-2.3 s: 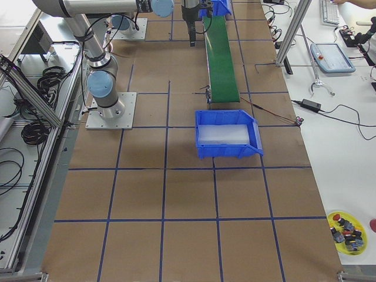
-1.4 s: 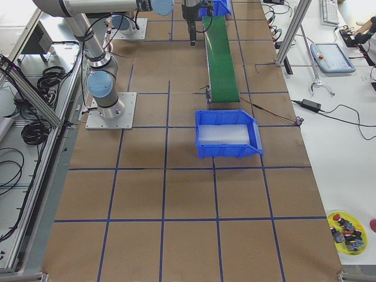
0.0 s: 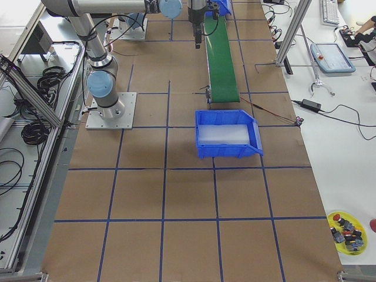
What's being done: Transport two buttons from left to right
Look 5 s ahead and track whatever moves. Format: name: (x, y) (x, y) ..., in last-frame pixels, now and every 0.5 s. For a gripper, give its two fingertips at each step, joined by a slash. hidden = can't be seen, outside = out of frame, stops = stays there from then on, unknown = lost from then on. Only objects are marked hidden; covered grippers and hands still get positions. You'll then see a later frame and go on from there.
robot's left gripper: outside outside outside outside/(201, 3) (200, 4)/(200, 10) (200, 5)/(200, 10) (201, 6)/(201, 9) (202, 2)/(202, 4) outside outside outside

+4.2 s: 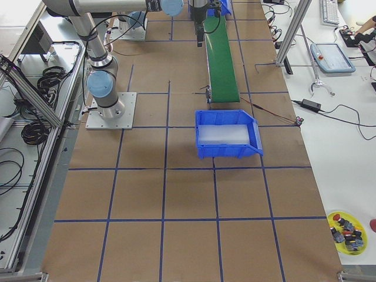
yellow-capped push button: hidden hidden hidden hidden hidden hidden (217, 25) (217, 28) (217, 30) (218, 32) (218, 33)
robot's left gripper: outside outside outside/(215, 2) (216, 16)/(217, 19) (216, 22)/(217, 25) (219, 15)/(220, 22) outside/(218, 7) outside outside outside outside

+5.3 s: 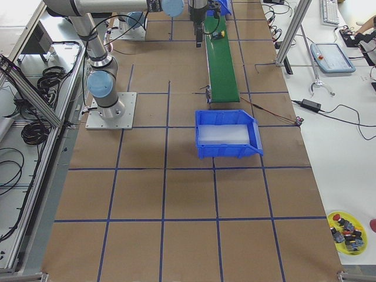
yellow-capped push button: (218, 35) (218, 37) (218, 38) (218, 40) (219, 42) (219, 43) (219, 45) (220, 47) (220, 49) (221, 51) (221, 53)
robot's left gripper: outside/(211, 0) (209, 3)/(209, 9) (211, 2)/(211, 8) (212, 4)/(212, 8) (212, 6)/(212, 8) outside/(214, 1) outside outside outside (217, 4)/(218, 7) (215, 14)/(216, 17)

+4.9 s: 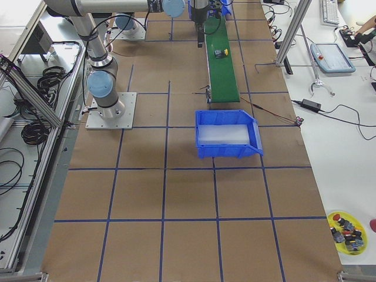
yellow-capped push button: (221, 53) (221, 55) (222, 58) (222, 60) (222, 62) (223, 65) (224, 67) (224, 70) (224, 72) (225, 74) (228, 75)
robot's left gripper: (216, 13)/(216, 16) (214, 17)/(214, 20) (215, 16)/(215, 19) (220, 4)/(221, 10) outside outside outside stops
robot's right gripper: (198, 36)/(200, 47) (198, 36)/(200, 47) (199, 37)/(201, 48) (209, 44)/(211, 55) (221, 53)/(223, 64) (225, 57)/(228, 68) (224, 60)/(226, 72) (223, 62)/(226, 74) (222, 66)/(224, 77) (221, 73)/(222, 81) (225, 74)/(226, 79)

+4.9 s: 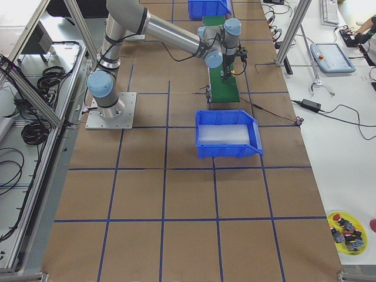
yellow-capped push button: (227, 73) (235, 86) (242, 99) (232, 116) (222, 131) (220, 133) (218, 134) stops
robot's right gripper: (224, 75)/(225, 79) (234, 70)/(234, 75) (238, 101)/(239, 108) (229, 122)/(230, 129) (219, 131)/(220, 137) (212, 131)/(213, 138) (215, 127)/(217, 141) (219, 125)/(222, 140) (226, 115)/(227, 129) (217, 79)/(215, 93) (213, 59)/(209, 71)

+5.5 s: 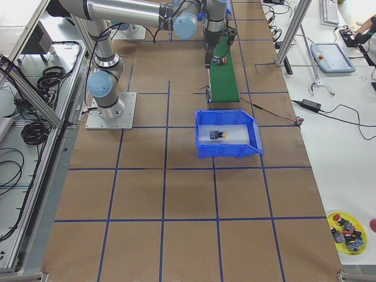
red-capped push button: (220, 61) (220, 63) (221, 66) (221, 68) (221, 71) (222, 73) (222, 76) (223, 77) (226, 76) (229, 84) (232, 100)
robot's right gripper: (212, 57)/(208, 68) (210, 59)/(206, 71) (211, 61)/(209, 72) (216, 66)/(215, 77) (217, 69)/(216, 80) (218, 68)/(218, 80) (220, 68)/(220, 79) (220, 73)/(220, 83) (220, 77)/(220, 82) (227, 74)/(227, 79) (230, 96)/(231, 102)

